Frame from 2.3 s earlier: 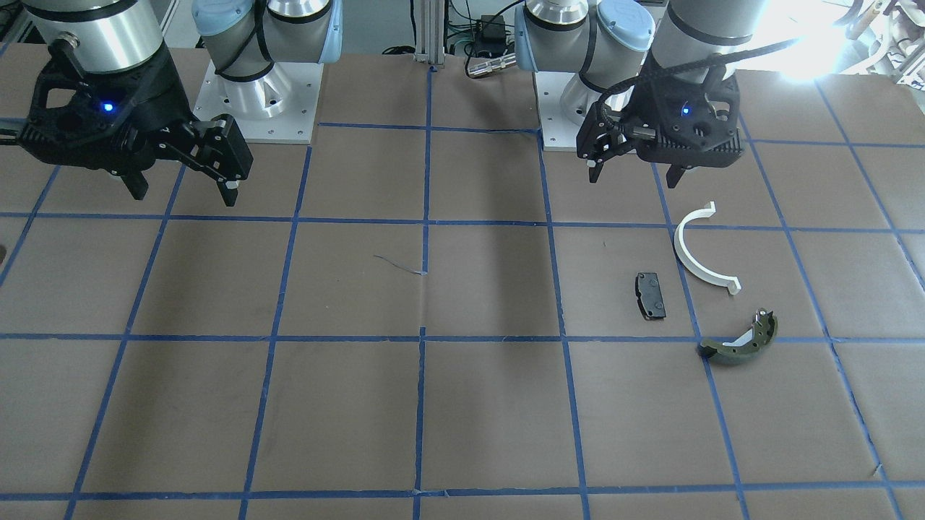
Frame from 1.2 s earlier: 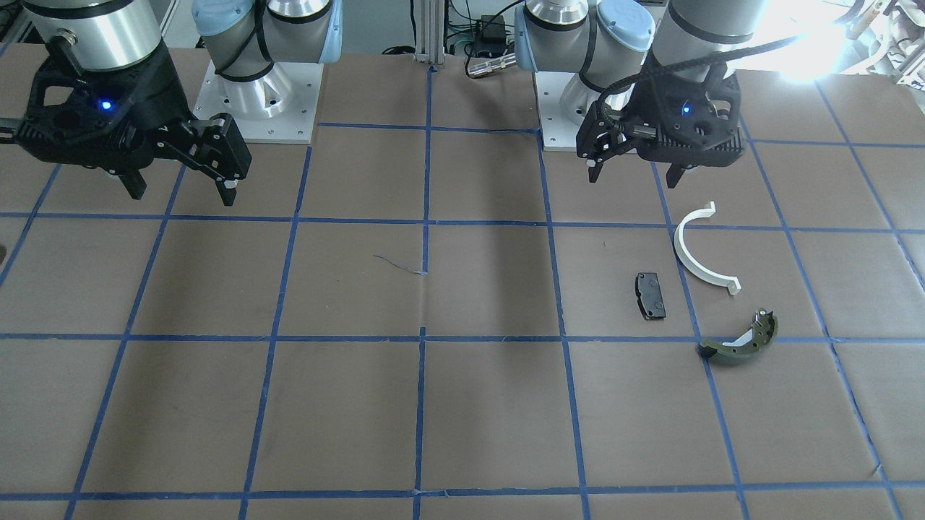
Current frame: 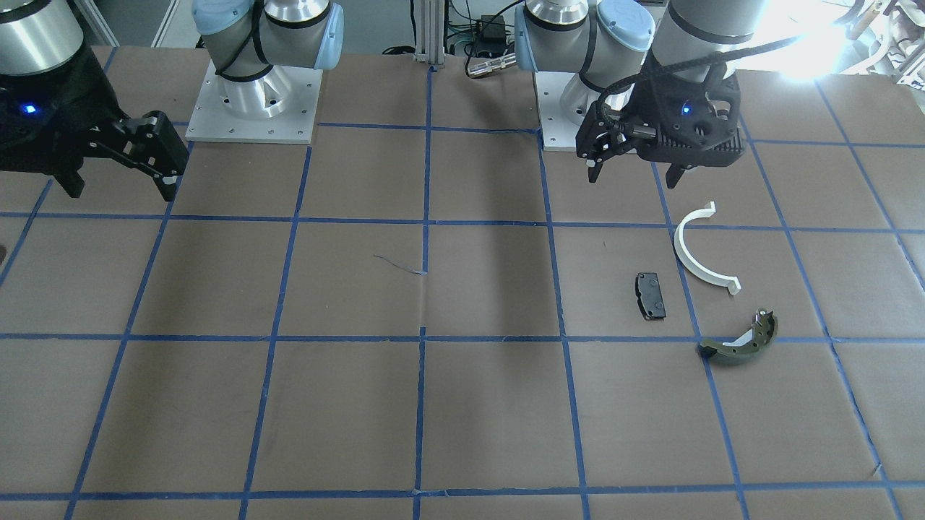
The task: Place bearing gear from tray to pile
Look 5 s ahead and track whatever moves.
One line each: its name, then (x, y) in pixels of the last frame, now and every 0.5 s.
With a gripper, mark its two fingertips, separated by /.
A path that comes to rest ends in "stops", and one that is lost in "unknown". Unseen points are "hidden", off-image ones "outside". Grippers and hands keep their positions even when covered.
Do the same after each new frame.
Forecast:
robot's right gripper: (170, 195)/(84, 191) (72, 189)/outside outside outside outside outside outside outside outside outside outside

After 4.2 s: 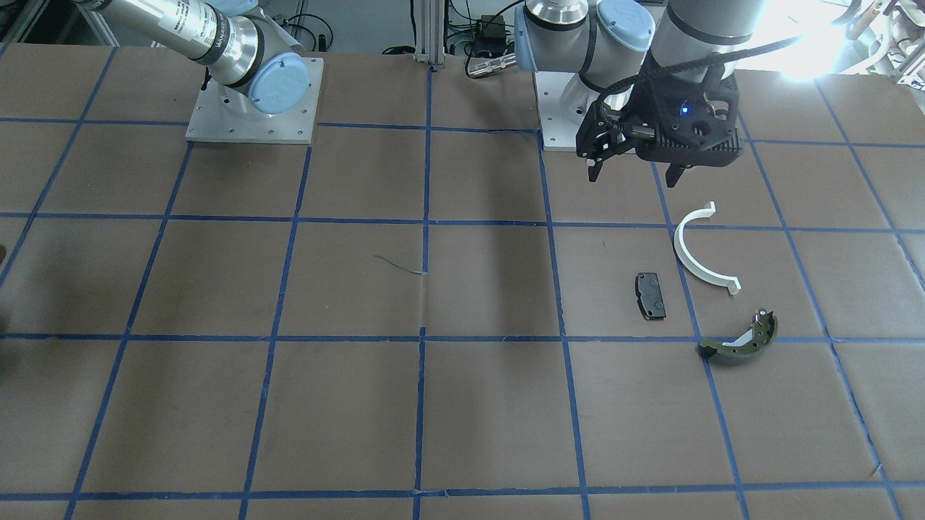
robot's right gripper: outside outside outside outside (12, 316)/outside (134, 316)/(118, 315) (276, 313)/(261, 311) (384, 298)/(370, 296) (447, 279)/(434, 279) (463, 278)/(450, 278) (469, 283)/(429, 284)

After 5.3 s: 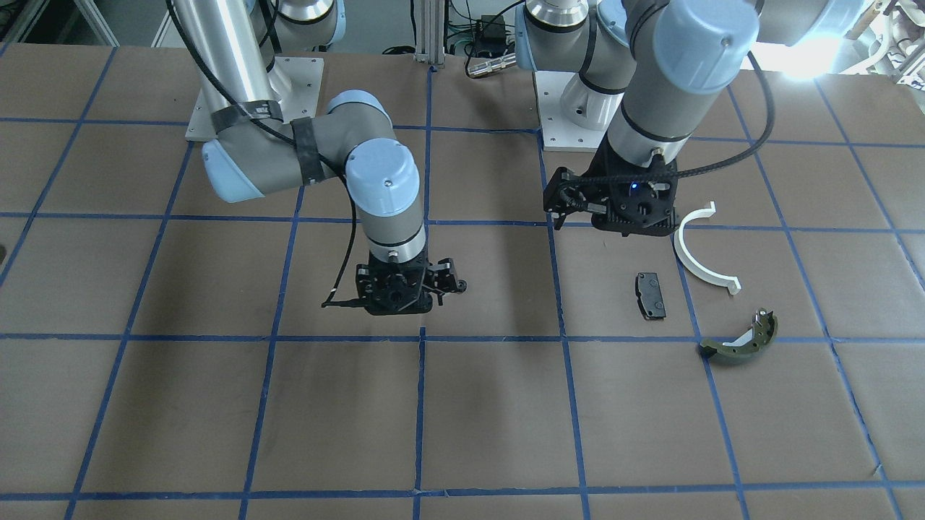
robot's left gripper: (622, 229)/(560, 224) (547, 261)/(493, 258) (507, 278)/(455, 275) (491, 287)/(442, 285) (482, 290)/(436, 287) (467, 291)/(449, 290) (470, 297)/(457, 296) (545, 318)/(531, 316) (653, 327)/(639, 326) (701, 316)/(689, 313) (700, 298)/(687, 295)
robot's right gripper: (440, 298)/(388, 301) (337, 304)/(279, 308) (215, 300)/(153, 300) (84, 286)/(20, 281) outside outside outside outside outside stops

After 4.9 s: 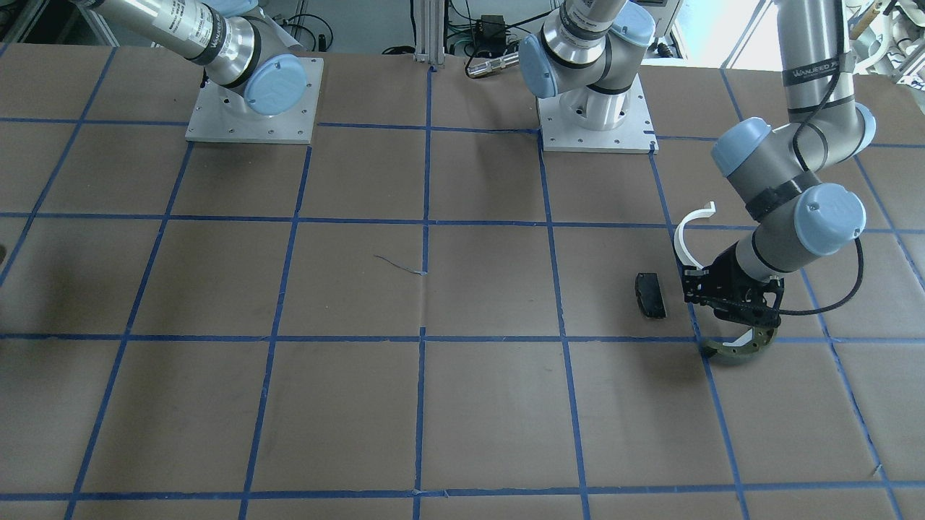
robot's left gripper: (701, 301)/(688, 299) (714, 298)/(675, 291) (720, 307)/(668, 298) (704, 281)/(642, 273) (666, 220)/(597, 213) (649, 186)/(580, 180) stops
robot's right gripper: outside outside outside outside outside (50, 315)/(34, 315) (198, 330)/(183, 329) (345, 308)/(331, 305) (437, 279)/(425, 276) (458, 280)/(445, 278) (463, 292)/(430, 285)

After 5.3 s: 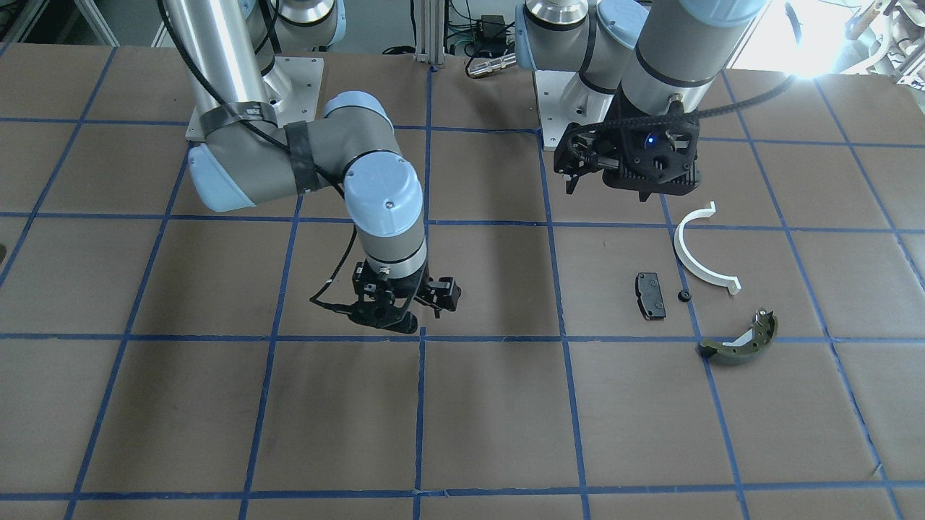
robot's left gripper: (637, 197)/(571, 191) (577, 241)/(520, 234) (525, 275)/(474, 272) (501, 292)/(452, 289) (489, 297)/(441, 293) (474, 299)/(448, 296) (466, 301)/(454, 300) (506, 313)/(492, 311) (607, 309)/(593, 306) (686, 299)/(673, 295) (704, 295)/(692, 291)
robot's right gripper: (436, 310)/(384, 301) (287, 302)/(223, 295) (244, 212)/(169, 205) (272, 176)/(195, 174) (274, 174)/(197, 180) (272, 170)/(195, 176) (267, 166)/(190, 170) (263, 165)/(186, 166) (262, 160)/(187, 157) stops

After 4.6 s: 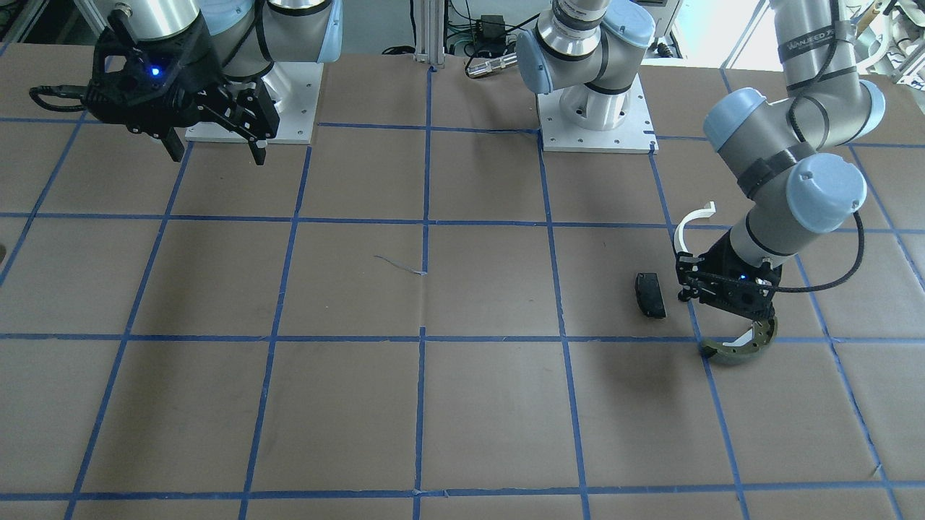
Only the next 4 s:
robot's left gripper: (699, 298)/(686, 294) (700, 295)/(688, 291) (705, 298)/(680, 289) (727, 298)/(675, 282) (708, 261)/(644, 252) (651, 208)/(578, 201) (635, 194)/(562, 185) stops
robot's right gripper: (261, 160)/(186, 157) (262, 160)/(187, 157) (262, 160)/(188, 157) (262, 161)/(188, 157) (262, 161)/(188, 158) (262, 162)/(187, 160) (244, 164)/(168, 162) stops

